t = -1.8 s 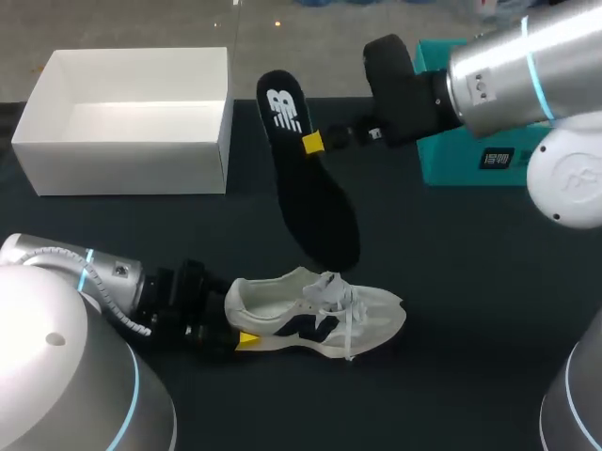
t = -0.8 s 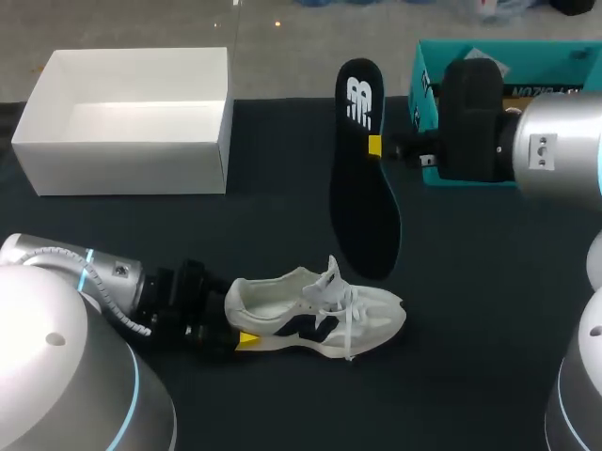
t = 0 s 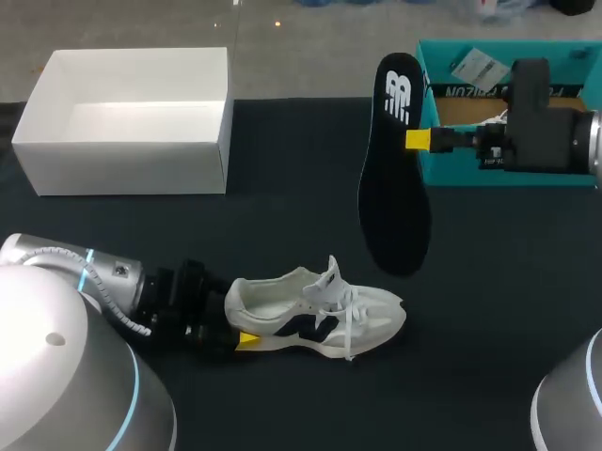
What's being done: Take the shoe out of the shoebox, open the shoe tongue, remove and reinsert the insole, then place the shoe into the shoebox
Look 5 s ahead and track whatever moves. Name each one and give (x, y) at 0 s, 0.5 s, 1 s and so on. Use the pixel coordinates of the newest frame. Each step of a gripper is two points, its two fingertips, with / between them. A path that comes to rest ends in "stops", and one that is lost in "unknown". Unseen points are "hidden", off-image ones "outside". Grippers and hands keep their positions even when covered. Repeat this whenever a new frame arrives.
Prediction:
black and blue insole: (395, 169) (416, 175) (433, 180) stops
robot's left gripper: (259, 303)/(258, 339) (259, 303)/(258, 339) (259, 303)/(258, 339) (259, 303)/(258, 339) (255, 300)/(253, 340) (251, 297)/(247, 336) (244, 291)/(238, 331) (242, 283)/(229, 323) (236, 275)/(230, 317) stops
robot's right gripper: (407, 140)/(408, 140) (434, 150)/(434, 150) (446, 152)/(446, 152) stops

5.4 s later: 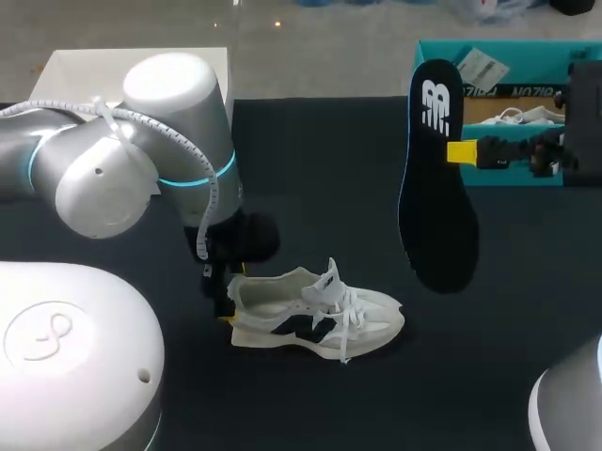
white sneaker: (313, 314) (313, 314) (313, 314) (313, 314) (313, 314) (313, 314) (313, 314) (313, 314) (310, 312) (293, 303) (279, 287)
robot's left gripper: (237, 275)/(231, 317) (237, 275)/(231, 318) (238, 273)/(232, 316) (241, 244)/(233, 288) (272, 243)/(264, 284) (298, 248)/(290, 289) (307, 265)/(302, 293) (305, 287)/(304, 289) (304, 287)/(303, 290) (288, 279)/(286, 280) (284, 260)/(281, 260)

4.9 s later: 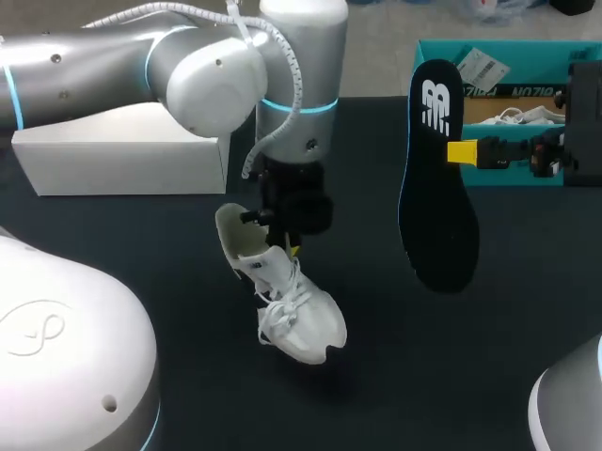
white sneaker: (281, 288) (272, 285) (287, 279) (297, 276) (302, 276) (306, 275) stops
black and blue insole: (437, 179) (437, 179) (437, 179) (437, 179) (437, 179) (437, 179) (438, 176) (440, 157) (441, 138) (426, 147) (399, 170)
robot's left gripper: (283, 260)/(281, 261) (283, 263)/(280, 263) (303, 259)/(300, 259) (312, 257)/(309, 256) (320, 255)/(318, 254) (352, 244)/(322, 240) (351, 200)/(299, 202) (313, 192)/(264, 196) (288, 185)/(250, 196) (286, 146)/(261, 170) (282, 139)/(272, 165)
robot's right gripper: (449, 152)/(449, 152) (449, 152)/(449, 152) (449, 152)/(449, 152) (449, 152)/(449, 152) (449, 152)/(450, 152) (449, 152)/(450, 152) (449, 152)/(450, 152) (465, 139)/(466, 139) (463, 101)/(464, 102) (446, 112)/(446, 113) (420, 127)/(421, 128)

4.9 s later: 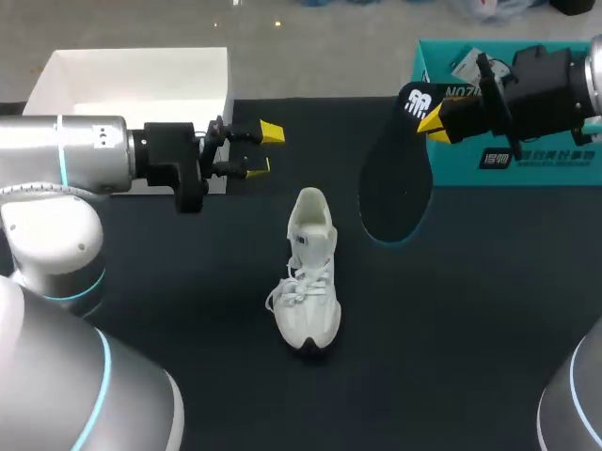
black and blue insole: (400, 166) (394, 183) (371, 232) (354, 221) (341, 210) (329, 199) (323, 194) (322, 192) (320, 191) (310, 187) (302, 187)
robot's left gripper: (282, 136)/(269, 163) (284, 131)/(281, 164) (283, 136)/(286, 175) (300, 145)/(306, 189) (326, 161)/(326, 192) (328, 178)/(328, 184) (321, 176)/(322, 199) (321, 187)/(322, 190) (320, 188)/(320, 191) (304, 183)/(305, 186) (298, 182)/(298, 185)
robot's right gripper: (420, 129)/(421, 130) (415, 148)/(415, 149) (392, 204)/(393, 204) (371, 183)/(372, 184) (347, 172)/(348, 173) (342, 165)/(342, 166) (347, 163)/(348, 163) (345, 161)/(345, 162) (360, 144)/(371, 178) (391, 162)/(397, 210) (395, 163)/(404, 203)

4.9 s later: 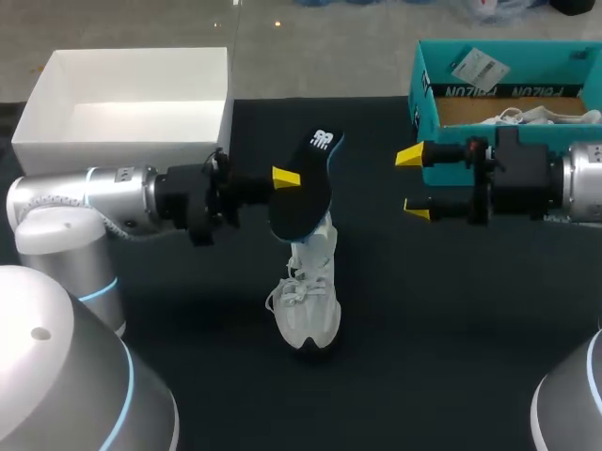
black and blue insole: (303, 188) (298, 184) (300, 178) (301, 171) (302, 168) (303, 175) (302, 187) (304, 202) (308, 213) (307, 220) (309, 221)
robot's left gripper: (299, 181)/(300, 184) (295, 177)/(295, 180) (293, 157)/(294, 162) (298, 159)/(298, 163) (295, 168)/(294, 171) (294, 170)/(293, 171) (294, 170)/(293, 169) (298, 184)/(296, 181) (302, 193)/(302, 190) (300, 199)/(300, 196) (304, 203)/(304, 200)
robot's right gripper: (397, 163)/(404, 203) (396, 164)/(404, 205) (396, 163)/(404, 204) (396, 164)/(404, 205) (396, 164)/(404, 204) (396, 163)/(404, 204) (396, 163)/(404, 204) (395, 163)/(404, 204) (395, 163)/(404, 204) (395, 163)/(404, 203) (385, 149)/(417, 176)

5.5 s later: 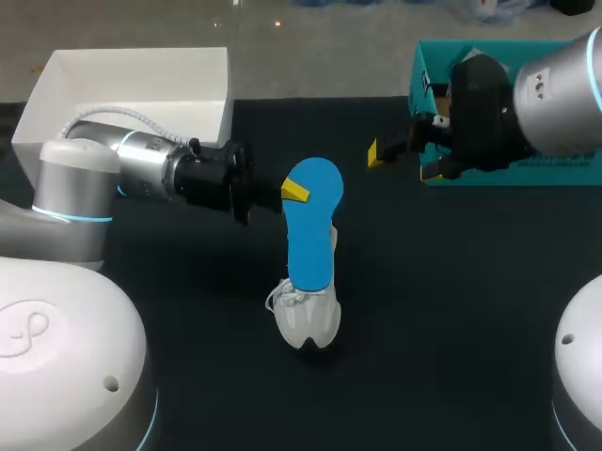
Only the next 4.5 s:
robot's right gripper: (371, 161)/(419, 173) (340, 176)/(397, 191) (325, 188)/(386, 191) (301, 195)/(363, 200) (285, 203)/(346, 207) (289, 200)/(350, 200) (278, 203)/(338, 200) (275, 203)/(336, 201) (294, 189)/(352, 200) (324, 190)/(378, 207)

